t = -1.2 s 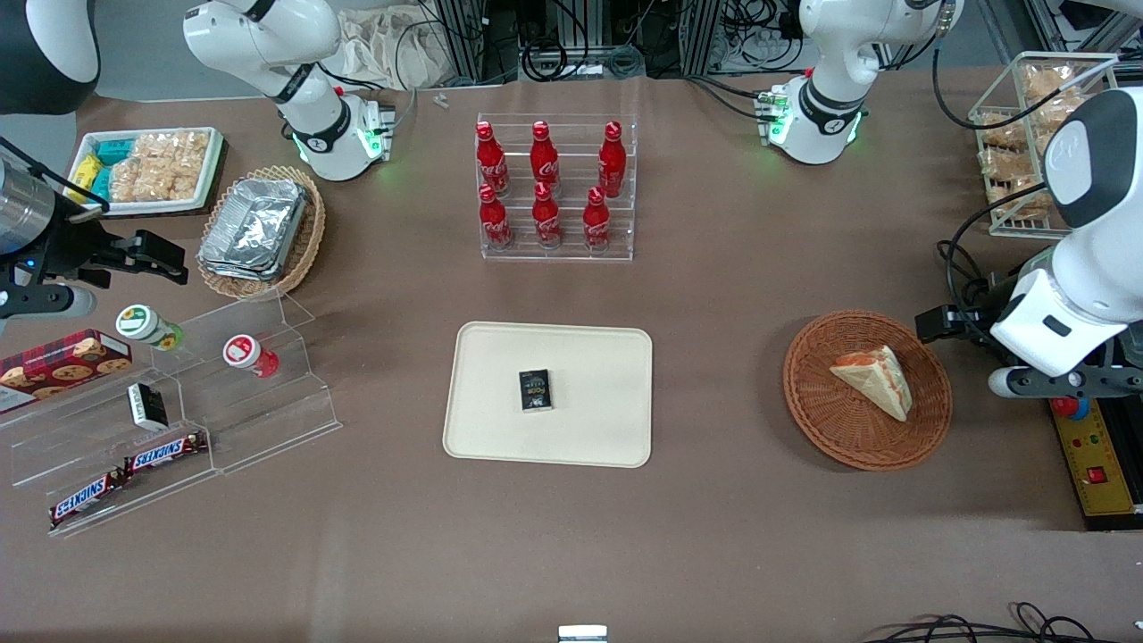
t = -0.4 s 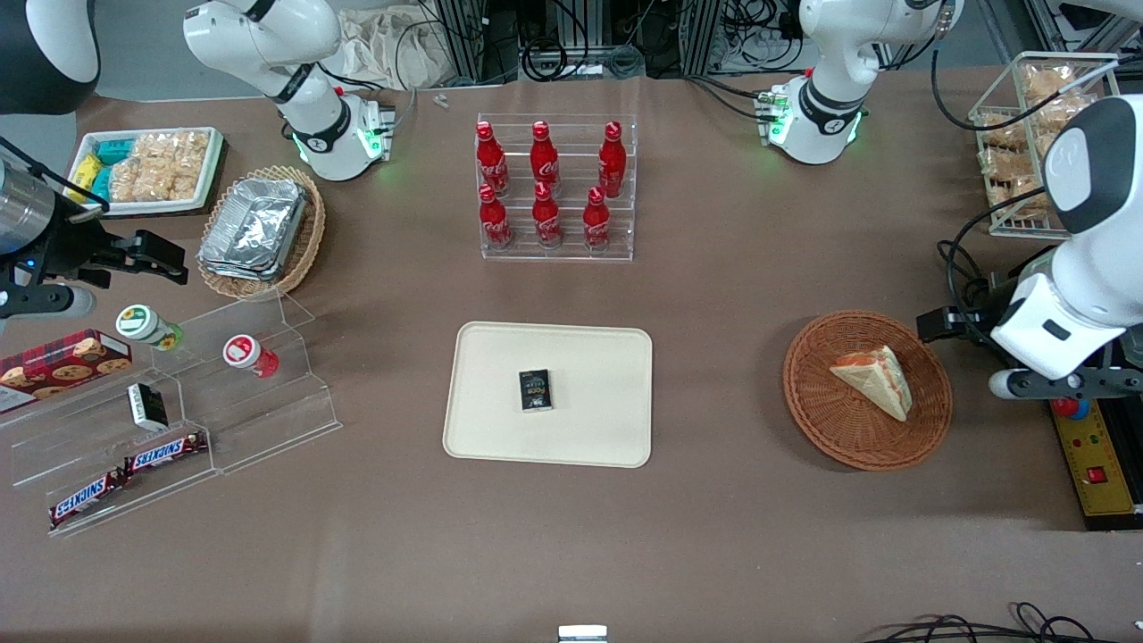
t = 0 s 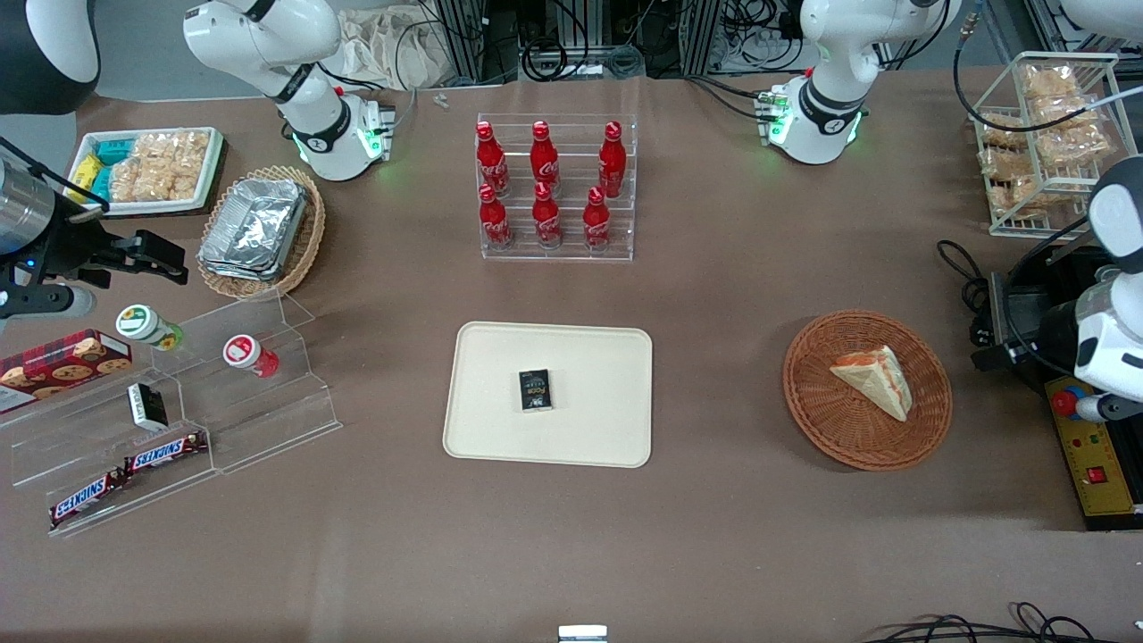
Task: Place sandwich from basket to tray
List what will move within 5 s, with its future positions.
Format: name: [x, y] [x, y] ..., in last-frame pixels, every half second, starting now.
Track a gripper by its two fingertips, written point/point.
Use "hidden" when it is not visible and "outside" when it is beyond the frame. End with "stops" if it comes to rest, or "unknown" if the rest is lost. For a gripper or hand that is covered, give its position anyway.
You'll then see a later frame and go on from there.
triangular wrapped sandwich: [875, 380] [875, 380] [875, 380] [875, 380] [879, 379] [888, 379] [868, 372] hidden hidden hidden [623, 400]
gripper: [980, 372]/[1036, 351] [921, 385]/[954, 345] [894, 390]/[921, 351] [882, 386]/[908, 350] [879, 380]/[893, 361] [907, 376]/[918, 365] [833, 355]/[844, 350] [672, 365]/[683, 363] [624, 385]/[633, 385] [602, 391]/[638, 391] [644, 384]/[701, 370]

